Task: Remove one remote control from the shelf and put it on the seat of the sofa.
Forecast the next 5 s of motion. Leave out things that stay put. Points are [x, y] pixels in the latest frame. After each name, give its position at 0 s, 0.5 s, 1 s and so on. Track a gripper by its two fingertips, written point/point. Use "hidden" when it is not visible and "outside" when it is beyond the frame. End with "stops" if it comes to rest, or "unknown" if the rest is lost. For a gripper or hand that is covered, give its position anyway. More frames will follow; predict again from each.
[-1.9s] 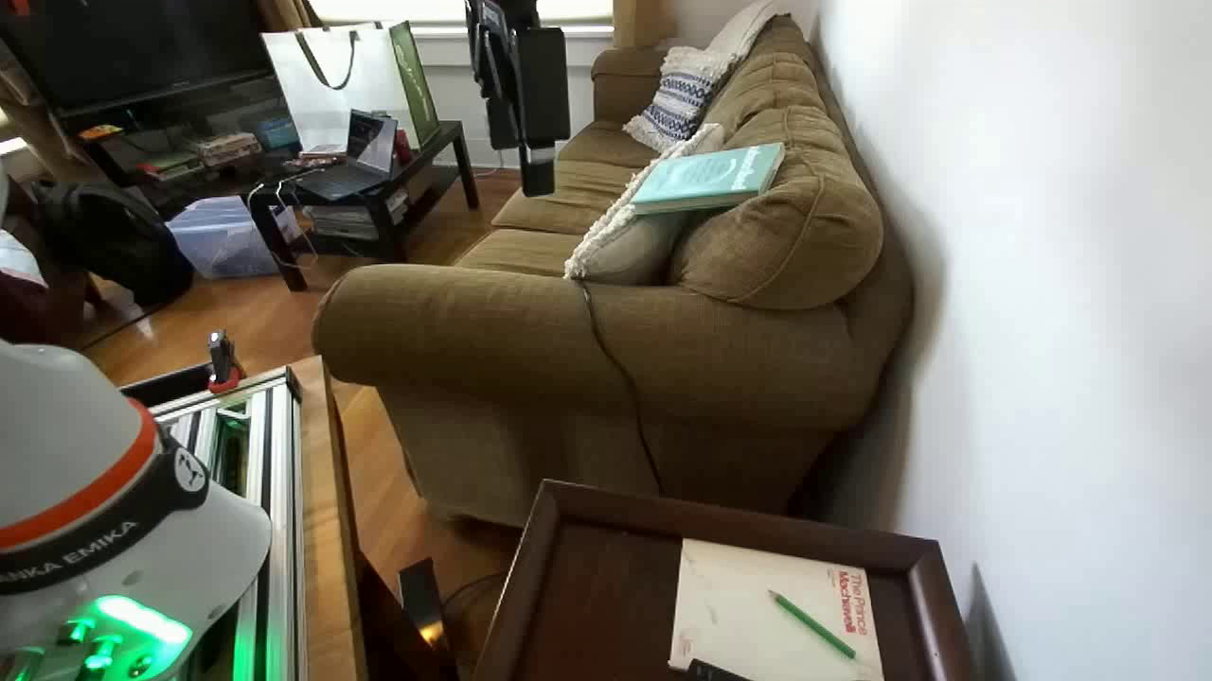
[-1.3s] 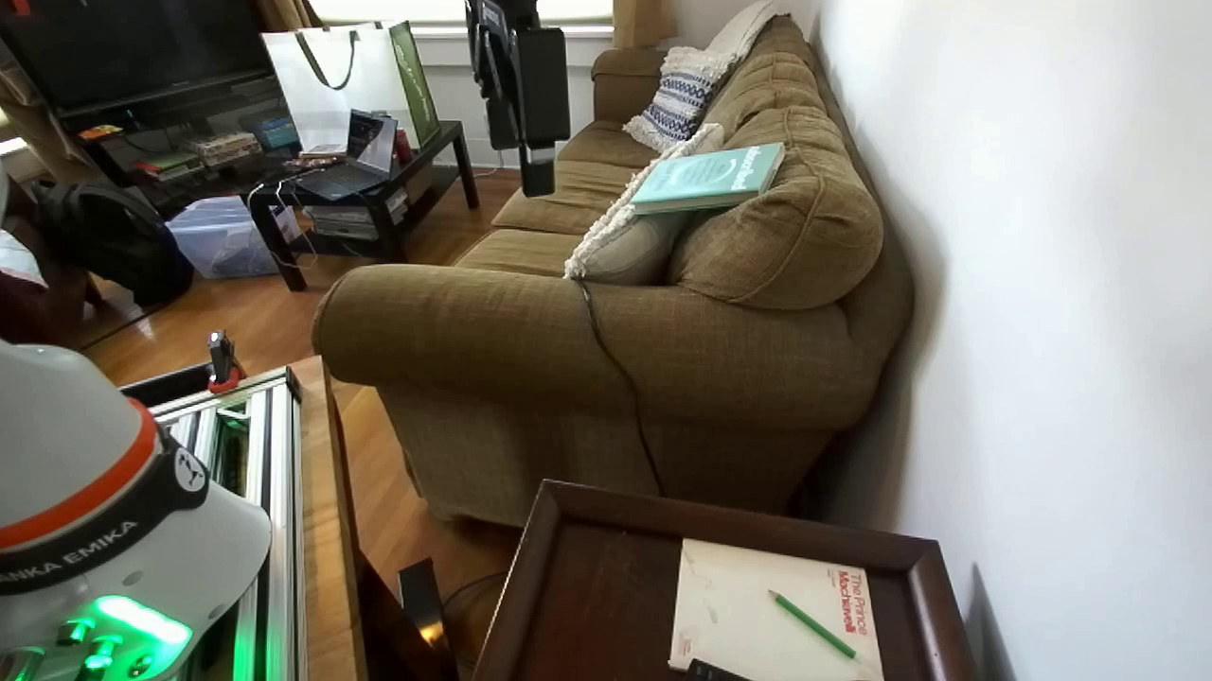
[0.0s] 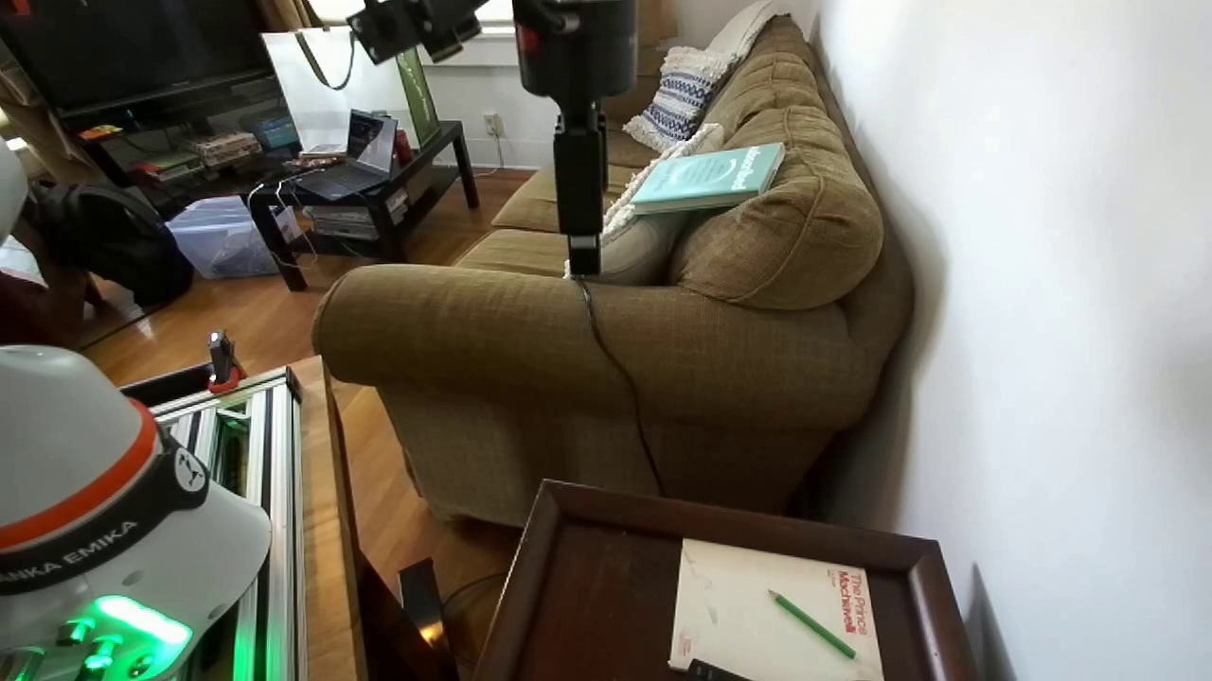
black remote control: [750, 679] [750, 679] [750, 679] [750, 679] [750, 679] [750, 679] hidden [750, 679] [750, 679] [747, 678] [698, 654]
gripper: [589, 274]/[590, 223] [604, 414]/[634, 348] [662, 563]/[706, 475] [684, 594]/[727, 503] [689, 608]/[730, 517] [717, 663]/[747, 567] outside/[780, 631] outside outside outside outside

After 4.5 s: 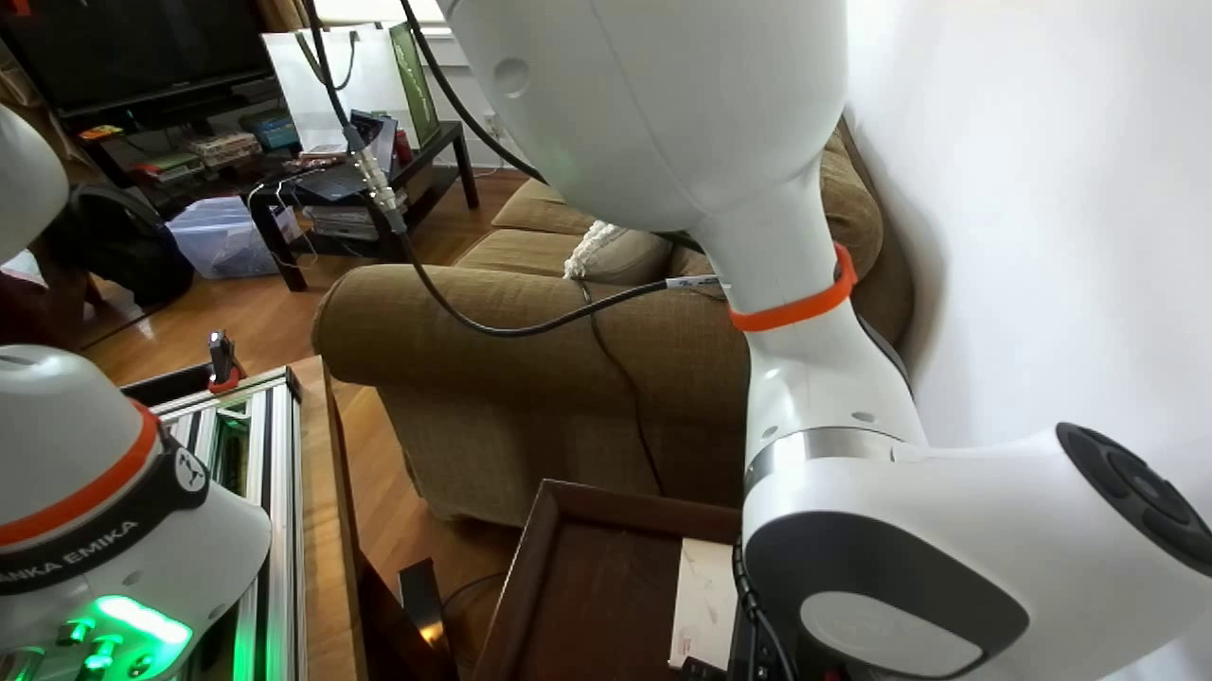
black remote control: [750, 679] [701, 656] [652, 633] [607, 604] [625, 499] [645, 421] [602, 320] [600, 300] [597, 281] [586, 252] [561, 197]
gripper: outside outside outside/[643, 647] [574, 650]/[586, 584] [594, 527]/[608, 473] [588, 438]/[598, 387] [581, 348]/[589, 302] [582, 303]/[588, 262] [583, 304]/[589, 263] [571, 281]/[572, 243] [543, 212]/[538, 183]

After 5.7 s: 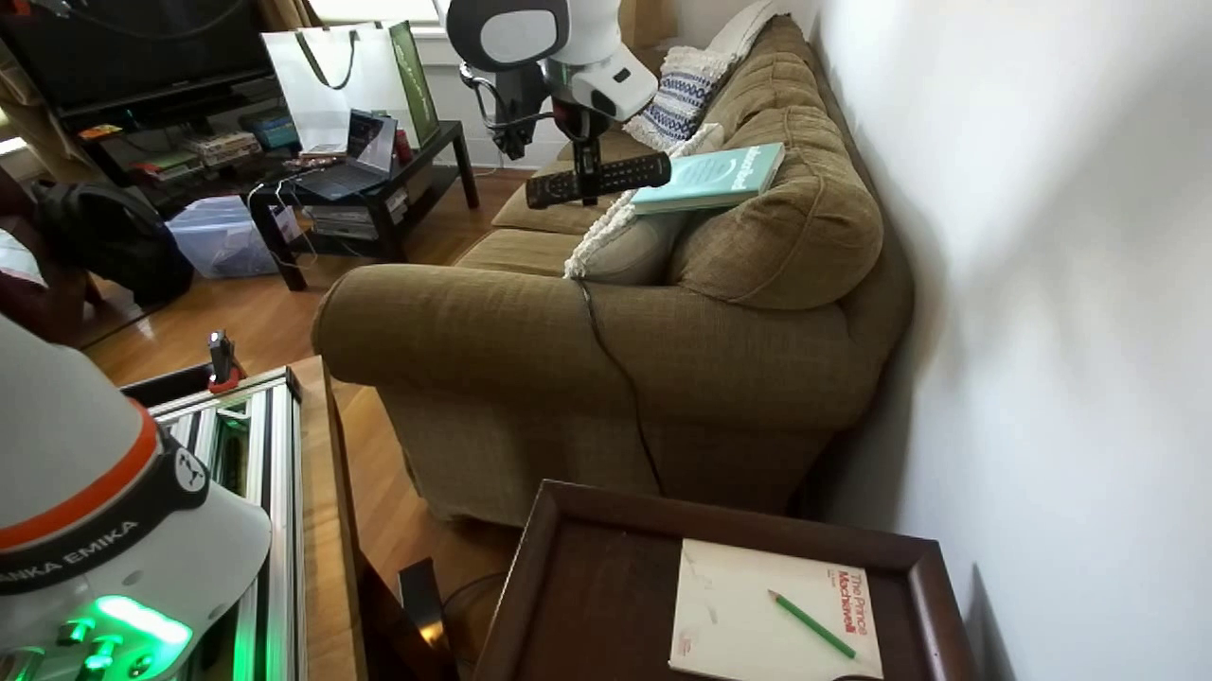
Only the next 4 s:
black remote control: [598, 180] [661, 194] [689, 204] [701, 206] hidden hidden hidden hidden hidden
gripper: [591, 203]/[587, 178] [651, 216]/[651, 193] [675, 222]/[680, 201] [688, 225]/[694, 205] [700, 221]/[703, 187] [677, 197]/[667, 165] [649, 190]/[630, 158] [613, 162]/[588, 128] [566, 148]/[529, 111]

